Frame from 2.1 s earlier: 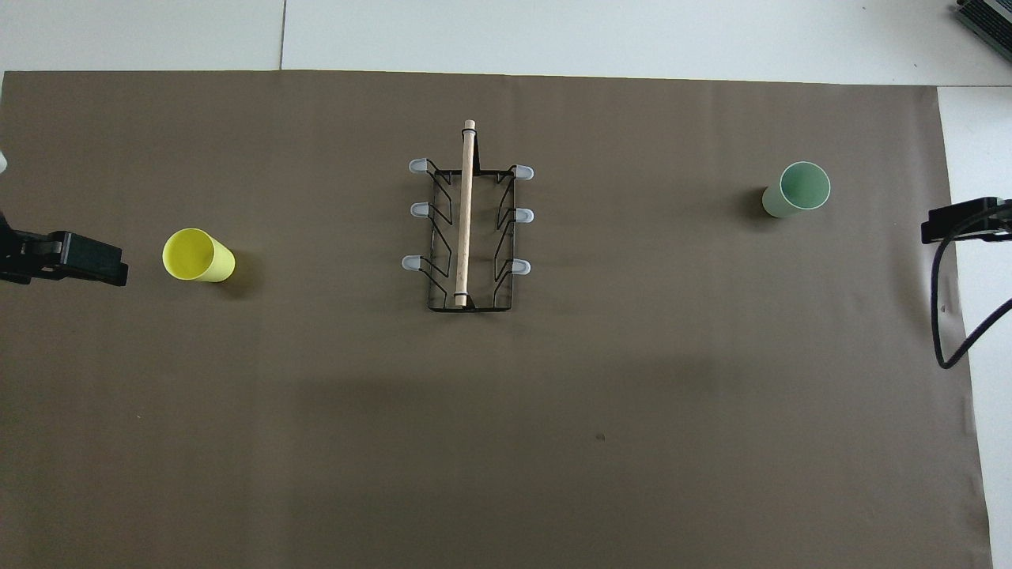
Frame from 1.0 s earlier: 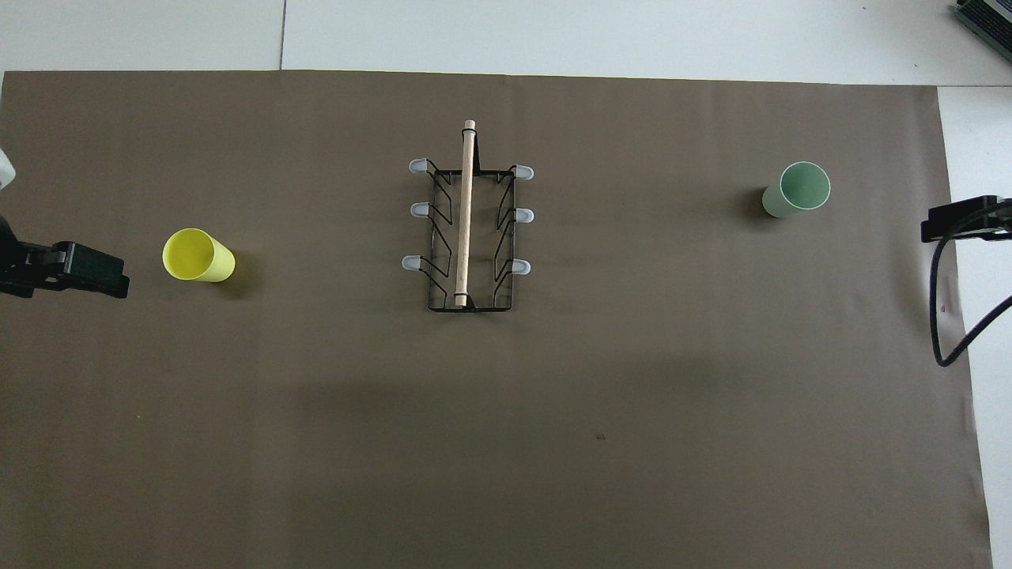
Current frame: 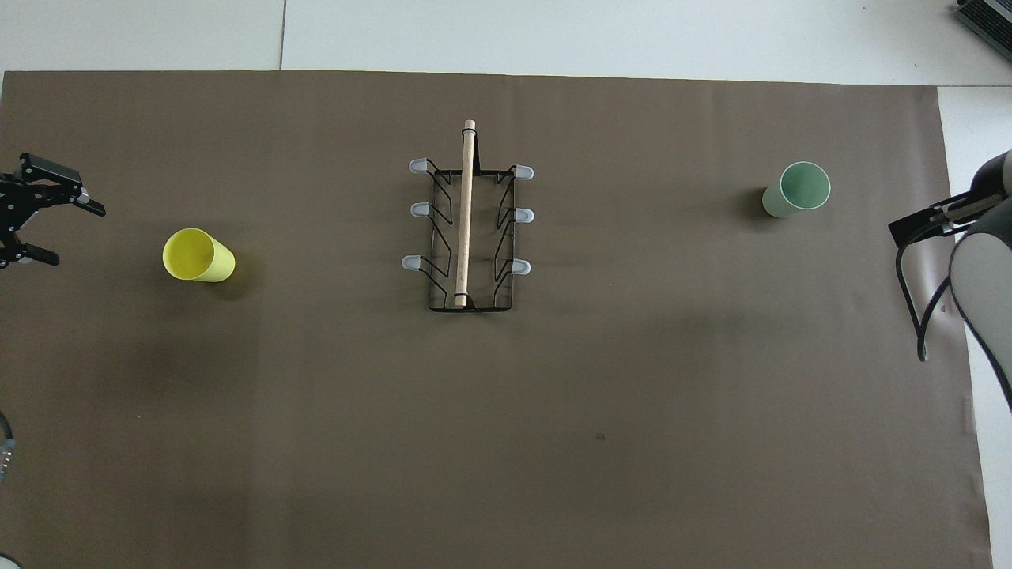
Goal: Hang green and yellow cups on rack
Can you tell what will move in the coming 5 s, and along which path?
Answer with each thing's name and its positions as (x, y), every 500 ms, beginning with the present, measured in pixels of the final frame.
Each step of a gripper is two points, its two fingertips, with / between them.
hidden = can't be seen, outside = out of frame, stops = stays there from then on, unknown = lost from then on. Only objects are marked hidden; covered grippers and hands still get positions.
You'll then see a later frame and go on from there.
robot's left gripper: (98, 212)/(55, 258) (71, 227)/(76, 288) (82, 268)/(97, 328) (103, 260)/(113, 321) (96, 258)/(115, 314) (128, 263)/(154, 314) (136, 253)/(166, 303) (152, 252)/(184, 299) (173, 246)/(206, 291) (184, 240)/(218, 283) (194, 234)/(229, 277)
robot's right gripper: (988, 207)/(905, 234) (929, 177)/(869, 228) (819, 180)/(794, 240) (775, 169)/(773, 229) (769, 157)/(780, 213) (766, 160)/(777, 214) (767, 159)/(781, 211) (773, 160)/(791, 210) (784, 160)/(804, 209) (788, 164)/(809, 212) (798, 172)/(813, 204)

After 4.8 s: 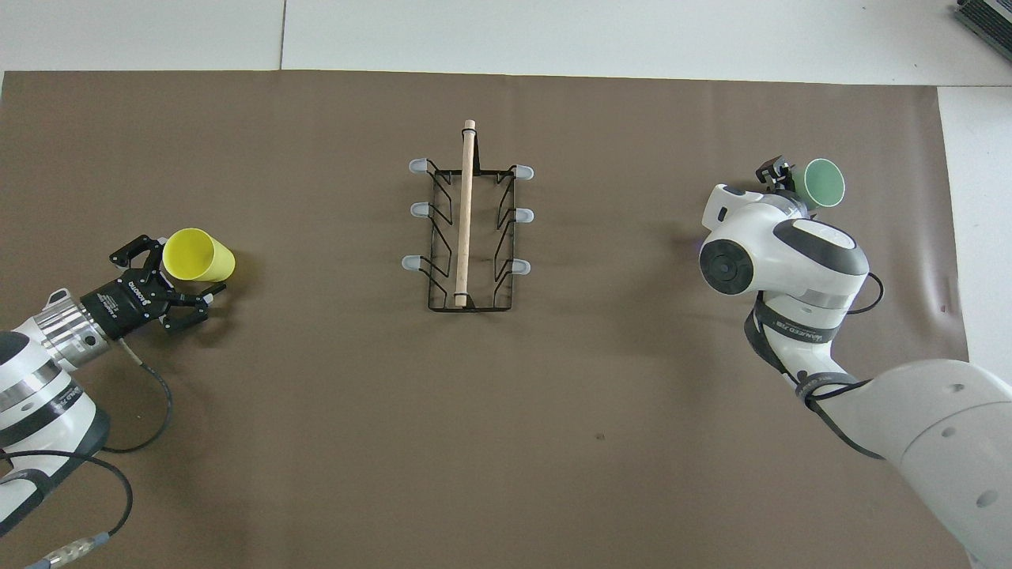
yellow cup: (199, 256) (201, 258) (184, 241) (162, 228) (128, 202) (103, 182) (84, 180) (96, 176) (111, 186) (122, 200) (129, 207)
green cup: (813, 185) (817, 185) (814, 179) (806, 178) (746, 171) (699, 155) (700, 133) (682, 128) (622, 148) (565, 194) (538, 223)
robot's left gripper: (189, 236)/(224, 279) (204, 237)/(230, 269) (190, 217)/(213, 253) (160, 197)/(171, 240) (139, 173)/(137, 218) (110, 150)/(96, 195) (86, 148)/(60, 190) (100, 140)/(65, 181) (104, 151)/(63, 193) (119, 166)/(74, 208) (114, 167)/(67, 210)
robot's right gripper: (795, 168)/(814, 210) (799, 170)/(814, 202) (796, 161)/(806, 196) (778, 159)/(774, 199) (745, 154)/(725, 193) (695, 136)/(668, 171) (690, 120)/(662, 151) (669, 108)/(641, 137) (609, 128)/(578, 153) (554, 181)/(521, 202) (540, 201)/(507, 221)

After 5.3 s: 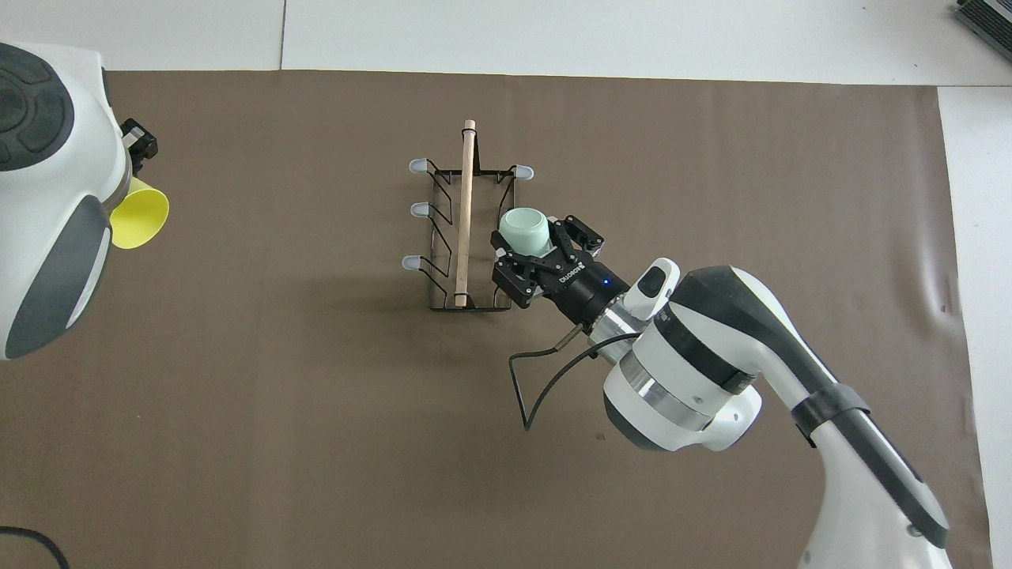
yellow cup: (133, 210) (134, 216) (138, 219) (144, 221) (161, 211) (206, 205) (266, 212) (326, 221) (356, 236) (369, 248) (381, 262)
green cup: (527, 234) (519, 243) (516, 250) (513, 260) (516, 269) (510, 274) (513, 274) stops
robot's left gripper: (122, 173)/(76, 215) (123, 181)/(76, 222) (127, 182)/(81, 223) (134, 183)/(88, 225) (164, 181)/(124, 226) (250, 181)/(218, 226) (285, 182)/(255, 227) (336, 197)/(307, 238) (369, 217)/(340, 257) (379, 234)/(351, 273) (387, 237)/(360, 277)
robot's right gripper: (523, 214)/(491, 234) (519, 225)/(487, 246) (512, 232)/(482, 253) (528, 235)/(484, 262) (549, 242)/(501, 265) (581, 246)/(528, 267) (634, 223)/(577, 247) (700, 175)/(641, 212) (771, 116)/(721, 174) (829, 108)/(790, 176) (876, 122)/(847, 195)

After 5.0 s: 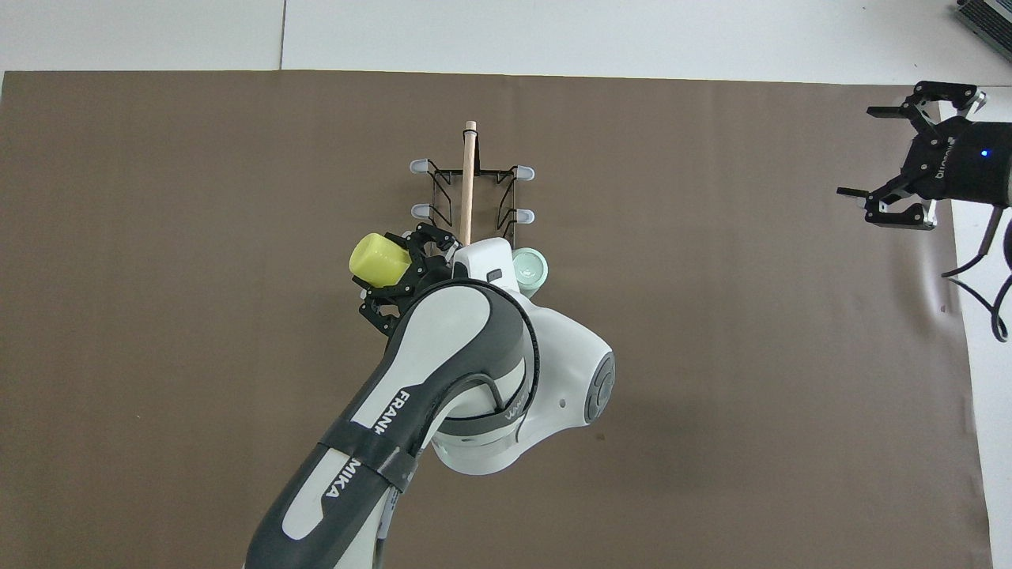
yellow cup: (381, 262) (380, 259) (388, 252) (395, 254) (410, 258) (418, 263) stops
robot's left gripper: (387, 237)/(360, 277) (387, 235)/(359, 274) (395, 226)/(367, 266) (402, 231)/(374, 270) (409, 229)/(378, 274) (414, 218)/(377, 274) (362, 170)/(322, 232) (302, 132)/(262, 193) (239, 121)/(193, 178) (158, 123)/(102, 172) (125, 188)/(45, 207)
robot's right gripper: (876, 122)/(847, 195) (847, 176)/(801, 228) (849, 229)/(786, 252) (877, 267)/(806, 281) (915, 292)/(840, 300) (933, 280)/(852, 284) (909, 252)/(825, 246) (893, 252)/(810, 247) (879, 253)/(796, 250) stops

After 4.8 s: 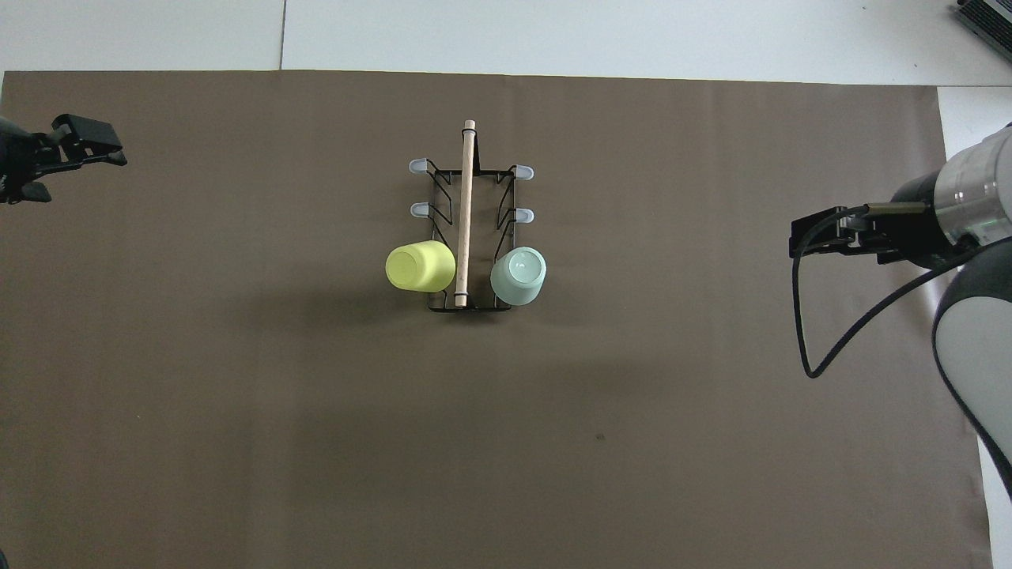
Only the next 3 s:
robot's left gripper: (114, 158)/(42, 192) (141, 248)/(54, 256) (119, 276)/(26, 280) (124, 281)/(35, 284) (122, 286)/(33, 284) stops

